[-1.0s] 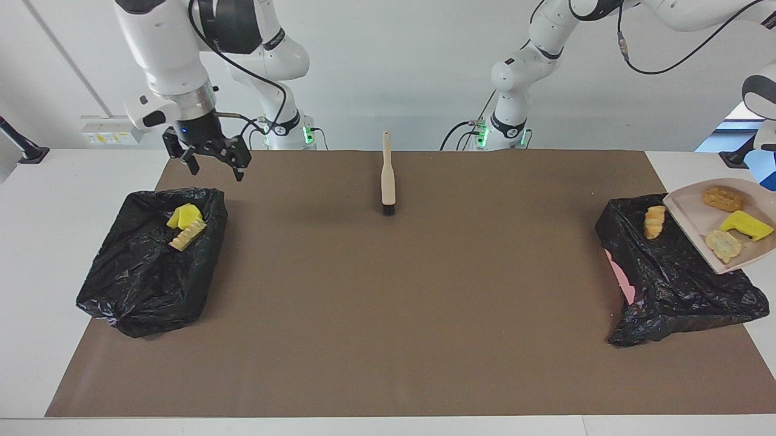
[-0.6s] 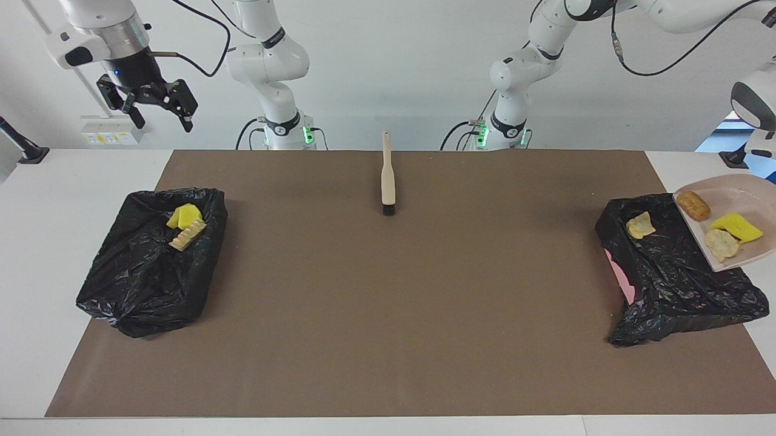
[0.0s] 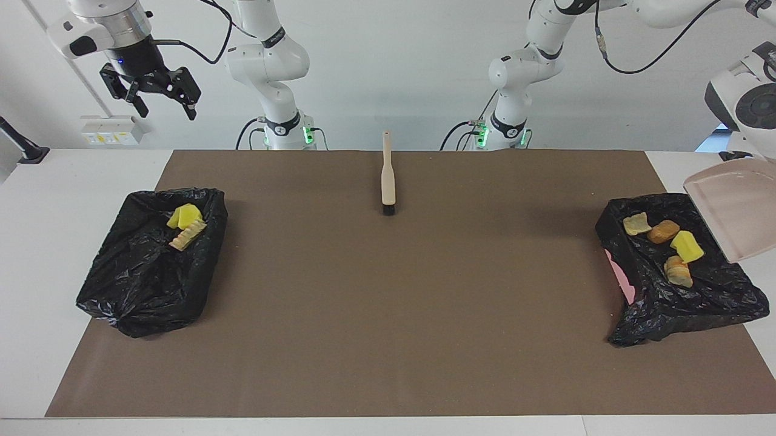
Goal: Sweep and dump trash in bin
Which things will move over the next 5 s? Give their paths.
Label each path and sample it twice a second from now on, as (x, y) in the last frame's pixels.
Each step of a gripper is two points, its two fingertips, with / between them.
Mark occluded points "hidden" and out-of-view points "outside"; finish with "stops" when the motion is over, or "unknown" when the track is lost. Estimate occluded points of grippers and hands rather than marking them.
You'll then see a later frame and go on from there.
beige dustpan: (744, 205) (741, 193) (684, 197) (606, 216) (533, 232) (463, 261) (419, 289) (401, 304) stops
yellow sponge piece: (686, 246) (704, 263) stops
robot's left gripper: outside outside (736, 156)/(748, 166) (650, 172)/(662, 180) (559, 185)/(571, 191) (476, 213)/(488, 217) (418, 241)/(430, 242) (392, 266)/(403, 266) (387, 266)/(404, 266) (416, 243)/(454, 246) (514, 182)/(557, 187)

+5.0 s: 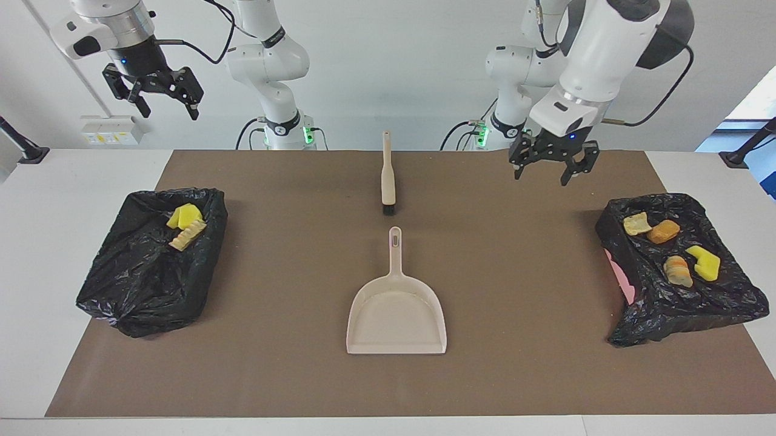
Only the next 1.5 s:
robot's left gripper: (521, 176)/(564, 182) (575, 134)/(619, 140) (587, 134)/(631, 139) (594, 135)/(639, 140)

